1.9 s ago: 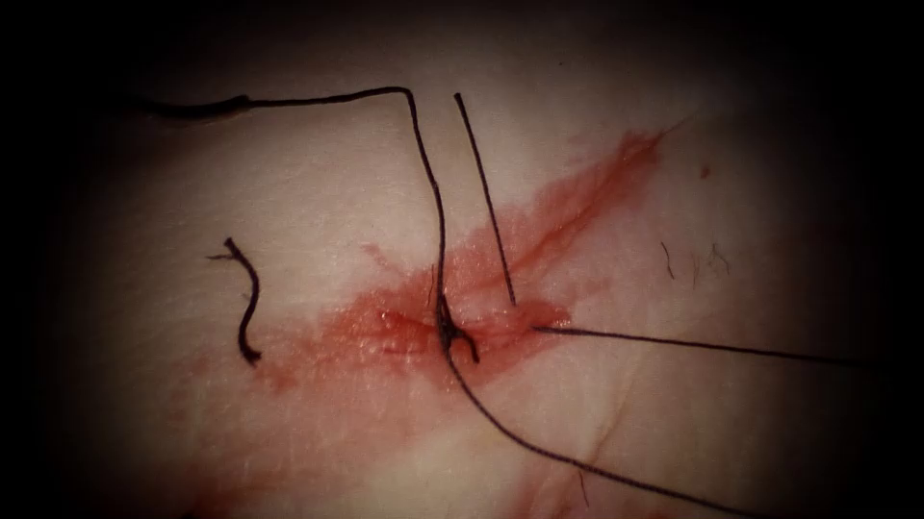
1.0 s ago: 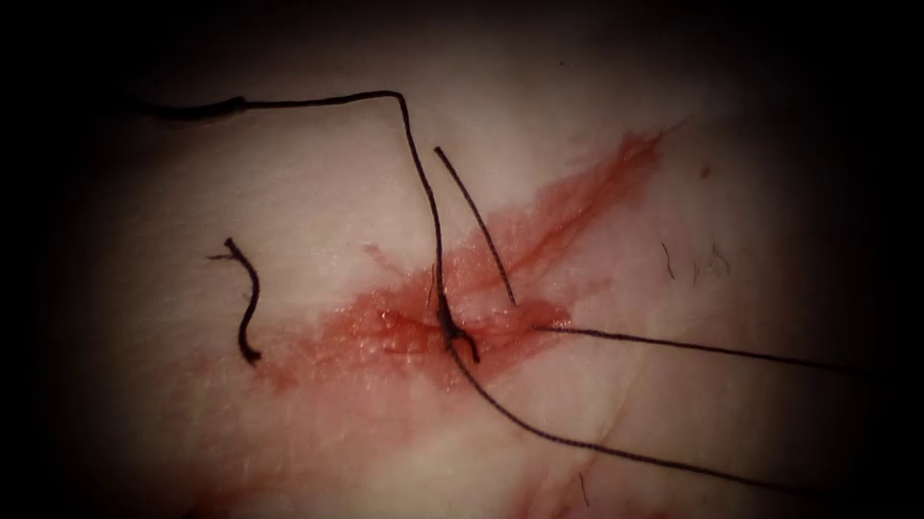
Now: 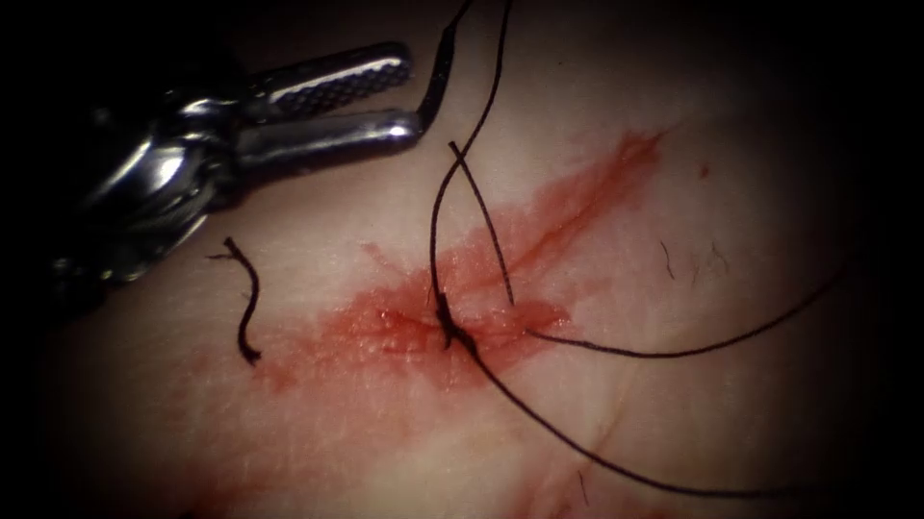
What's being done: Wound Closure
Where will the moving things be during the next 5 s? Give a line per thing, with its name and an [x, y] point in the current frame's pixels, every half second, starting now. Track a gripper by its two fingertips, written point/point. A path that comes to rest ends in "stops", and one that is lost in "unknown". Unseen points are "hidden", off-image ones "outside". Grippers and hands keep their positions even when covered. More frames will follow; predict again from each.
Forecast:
curved suture needle: [419, 118] [428, 188] [434, 233] [437, 239] [439, 245] [452, 243] [482, 229] [511, 216] [543, 252] [577, 300] [603, 293]
long black suture thread: [541, 310] [537, 287] [533, 275] [531, 277] [528, 280] [526, 279] [523, 273] [520, 268] [531, 249] [546, 228] [544, 243]
left gripper: [409, 61]/[420, 128] [474, 144]/[483, 210] [515, 198]/[522, 264] [519, 208]/[525, 274] [522, 218]/[528, 284] [531, 232]/[535, 298] [547, 254]/[548, 320] [564, 275]/[561, 342] [595, 333]/[587, 395] [630, 400]/[618, 456] [606, 349]/[594, 473]
right gripper: outside outside [740, 211]/[754, 327] [736, 216]/[749, 330] [732, 222]/[744, 333] [711, 236]/[721, 330] [667, 262]/[672, 320] [623, 289]/[623, 309] [603, 270]/[604, 286] [589, 241]/[592, 259] [612, 205]/[615, 222]

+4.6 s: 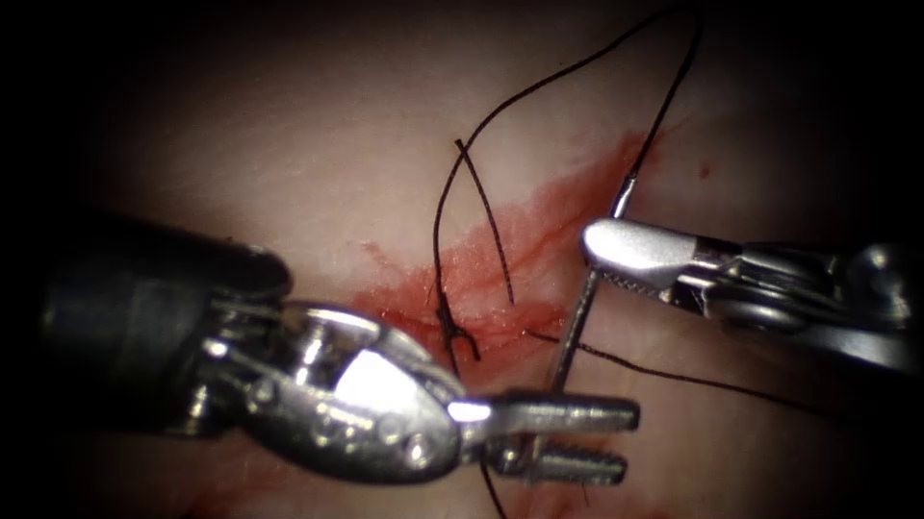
curved suture needle: [583, 310] [608, 289] [633, 268] hidden hidden hidden hidden hidden hidden hidden [716, 239]
long black suture thread: [549, 223] [543, 248] [537, 272] [523, 292] [564, 278] [575, 274] [547, 262] [511, 246] [476, 231] [434, 261] [392, 252]
short black thread scrap: hidden hidden hidden [248, 300] [248, 300] [271, 307] [284, 309] [292, 310] [300, 311] stops
left gripper: [637, 414]/[624, 469] [599, 333]/[586, 475] [561, 253]/[549, 481] [385, 67]/[385, 339] [344, 145]/[355, 325] [403, 362]/[403, 406] [473, 347]/[472, 366] [544, 272]/[545, 293] [614, 196]/[618, 221] outside [528, 395]/[528, 414]
right gripper: [586, 235]/[589, 254] [618, 198]/[621, 215] [650, 161]/[653, 176] outside outside outside outside outside outside outside [758, 102]/[754, 130]

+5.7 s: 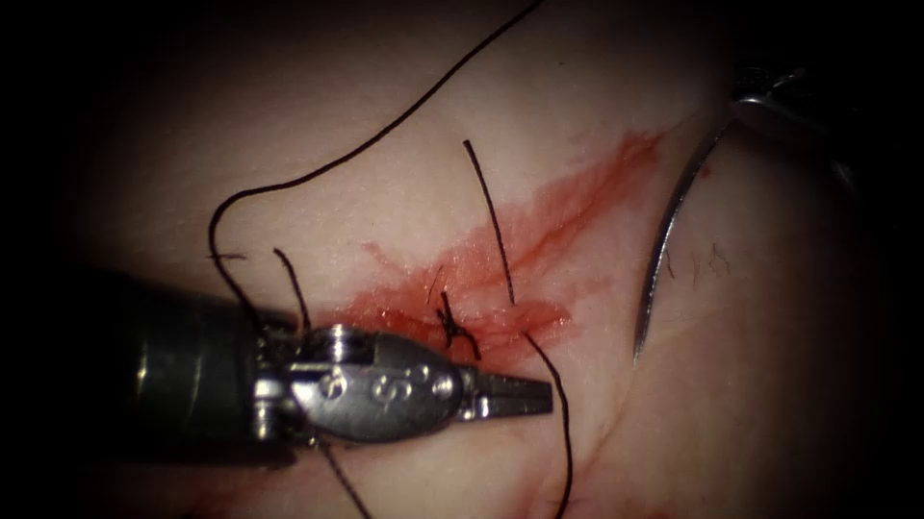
curved suture needle: [677, 202] [645, 210] [633, 217] [622, 224] [625, 188] [584, 137] [553, 102] [530, 132] [522, 148] [529, 165] [530, 181]
long black suture thread: [383, 252] [399, 255] [413, 260] [430, 264] [382, 257] [329, 274] [327, 269] [344, 231] [357, 207] [370, 190] [403, 168]
left gripper: [552, 389]/[552, 407] [515, 360]/[515, 373] [491, 340]/[492, 351] [498, 337]/[499, 348] [504, 329]/[501, 339] [488, 345]/[483, 354] [488, 356]/[481, 364] [502, 341]/[494, 350] [511, 330]/[502, 341] [516, 330]/[506, 342] [521, 331]/[511, 342]
right gripper: [741, 76]/[732, 104] [725, 69]/[718, 99] [718, 71]/[712, 102] [709, 75]/[703, 107] [722, 37]/[717, 72] [668, 5]/[664, 21] [605, 2]/[600, 6] [563, 14]/[563, 36] [546, 18]/[549, 51] [546, 38]/[550, 72] [531, 60]/[534, 92]

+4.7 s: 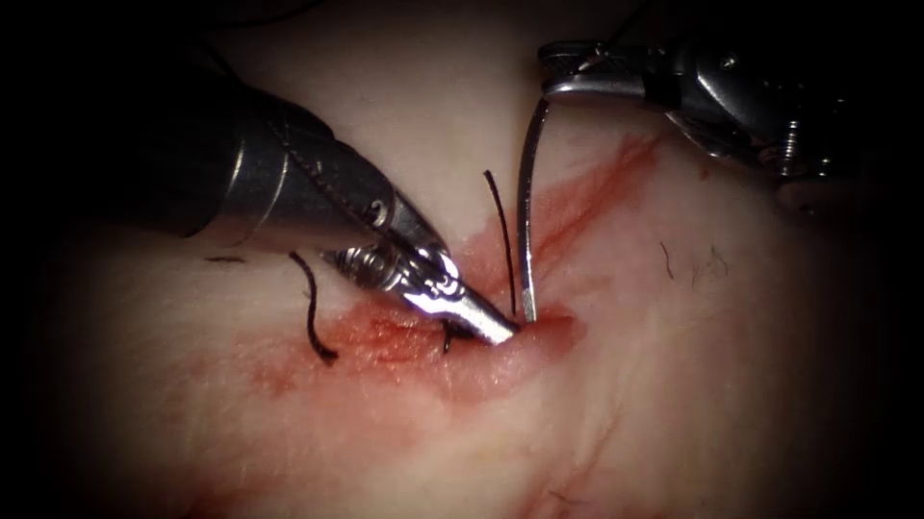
curved suture needle: [530, 179] [530, 183] [529, 185] [523, 185] [518, 177] [518, 174] [521, 179] [509, 182] [501, 182] stops
long black suture thread: [375, 180] [422, 160] [406, 169] [379, 180] stops
right gripper: [540, 53]/[544, 88] [526, 64]/[528, 95] [520, 67]/[519, 96] [510, 68]/[506, 97] [502, 59]/[498, 85] [504, 49]/[498, 76] [504, 61]/[501, 87] [488, 64]/[487, 90] [474, 67]/[473, 90] [468, 59]/[468, 80] [471, 61]/[471, 81]

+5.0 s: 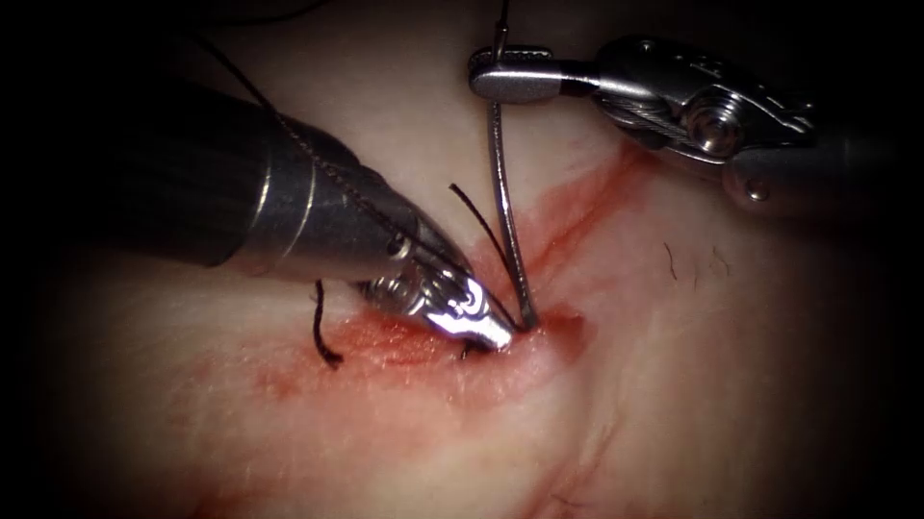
curved suture needle: [501, 179] [508, 174] [514, 175] [521, 180] [527, 199] [534, 198] [548, 209] [555, 216] [552, 220] [549, 229] [550, 239]
long black suture thread: [375, 185] [375, 187] [375, 187] [378, 187] [419, 180] [407, 187] [417, 187] [423, 187] [438, 180] [461, 176] [474, 174]
right gripper: [471, 61]/[471, 81] [481, 52]/[480, 71] [487, 57]/[486, 75] [495, 67]/[493, 83] [500, 98]/[498, 110] [511, 104]/[510, 112] [528, 119]/[527, 128] [536, 131]/[536, 139] [532, 141]/[532, 149] [528, 151]/[528, 159] [531, 162]/[531, 170]

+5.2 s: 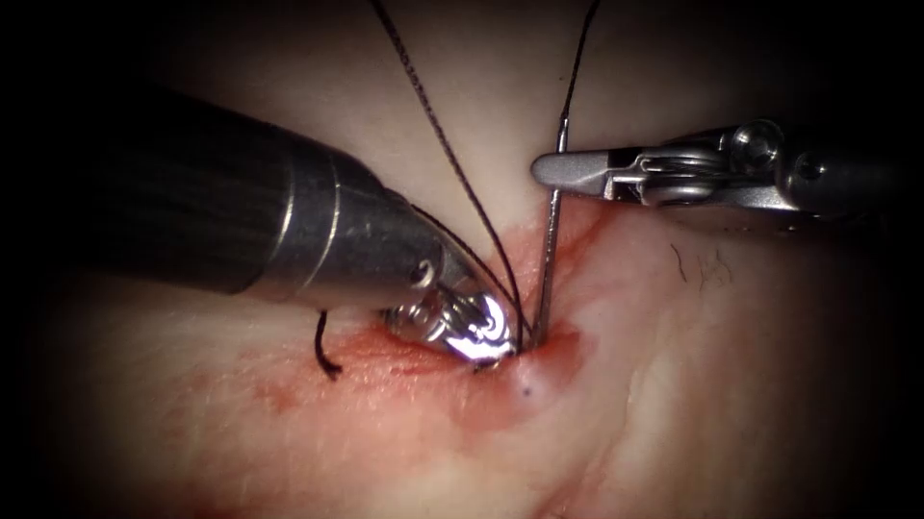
curved suture needle: [552, 242] [552, 251] [534, 314] [541, 316] [547, 313] [546, 304] [539, 304] [534, 300] [524, 264] [509, 235] [453, 222]
long black suture thread: [476, 173] [479, 173] [430, 159] [434, 159] [435, 157] [430, 156] [424, 157] [418, 164] [413, 189] [450, 211] [462, 219]
short black thread scrap: [322, 324] [322, 324] [316, 320] [313, 314] [312, 308] [312, 301] [312, 294] hidden hidden [315, 299] [314, 297]
left gripper: [517, 350]/[507, 362] [518, 349]/[508, 362] [494, 336]/[484, 350] [501, 328]/[490, 341] [475, 337]/[468, 364] [461, 334]/[453, 409] [543, 301]/[521, 417] [603, 303]/[582, 405] [576, 277]/[581, 314] [576, 207]/[579, 221] [503, 139]/[510, 165]
right gripper: [533, 166]/[533, 174] [533, 177]/[534, 186] [488, 223]/[491, 238] [495, 232]/[499, 250] [503, 234]/[507, 253] [506, 227]/[509, 245] [500, 227]/[504, 246] [495, 211]/[499, 228] [503, 127]/[502, 146] [551, 130]/[534, 178] [513, 232]/[505, 259]

